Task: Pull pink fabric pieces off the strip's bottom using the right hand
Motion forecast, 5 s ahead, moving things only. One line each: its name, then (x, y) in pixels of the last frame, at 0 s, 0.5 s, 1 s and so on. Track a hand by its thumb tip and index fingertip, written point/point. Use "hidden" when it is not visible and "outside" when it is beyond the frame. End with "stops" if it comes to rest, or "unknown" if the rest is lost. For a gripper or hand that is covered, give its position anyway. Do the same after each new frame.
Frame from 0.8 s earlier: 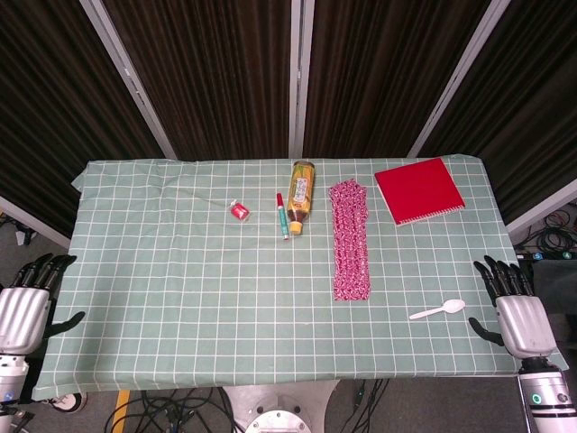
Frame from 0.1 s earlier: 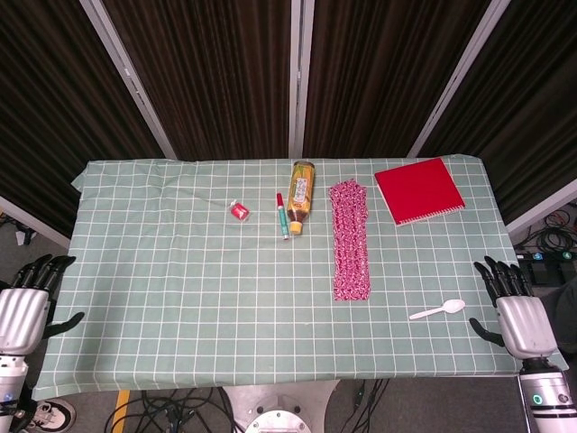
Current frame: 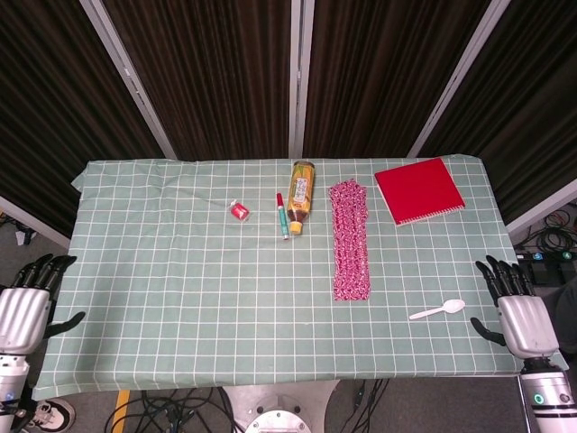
pink patterned piece: (352, 289) (352, 289) (352, 289) (352, 289) (352, 289) (353, 288) (362, 288) (380, 290) (399, 292) (411, 294) (417, 295)
pink patterned piece: (352, 285) (352, 285) (352, 285) (352, 285) (352, 285) (352, 285) (359, 284) (369, 286) stops
left robot hand: (84, 313)/(77, 258) (87, 313)/(78, 258) (83, 314)/(74, 259) (78, 315)/(69, 260) (73, 315)/(63, 260) (72, 315)/(62, 259) (73, 315)/(63, 259) (76, 316)/(68, 260) (81, 314)/(74, 259) stops
right robot hand: (472, 318)/(476, 262) (482, 302)/(472, 262) (451, 315)/(434, 277) (416, 320)/(395, 285) (384, 313)/(364, 286) (375, 310)/(356, 285) (383, 311)/(365, 286) (400, 313)/(383, 287) (419, 315)/(403, 288) (428, 313)/(413, 286) (420, 310)/(404, 283)

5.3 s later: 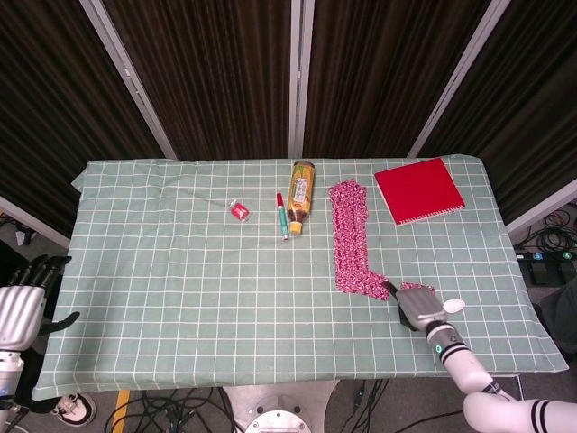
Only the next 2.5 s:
pink patterned piece: (373, 286) (367, 288) (352, 296) (331, 304) (307, 310) (302, 311)
left robot hand: (78, 313)/(71, 258) (77, 313)/(68, 257) (74, 313)/(64, 257) (64, 313)/(54, 256) (48, 311)/(39, 255) (44, 311)/(35, 254)
right robot hand: (400, 308)/(384, 282) (390, 310)/(373, 286) (375, 318)/(358, 295) (354, 325)/(336, 304) (327, 330)/(307, 309) (329, 316)/(305, 289)

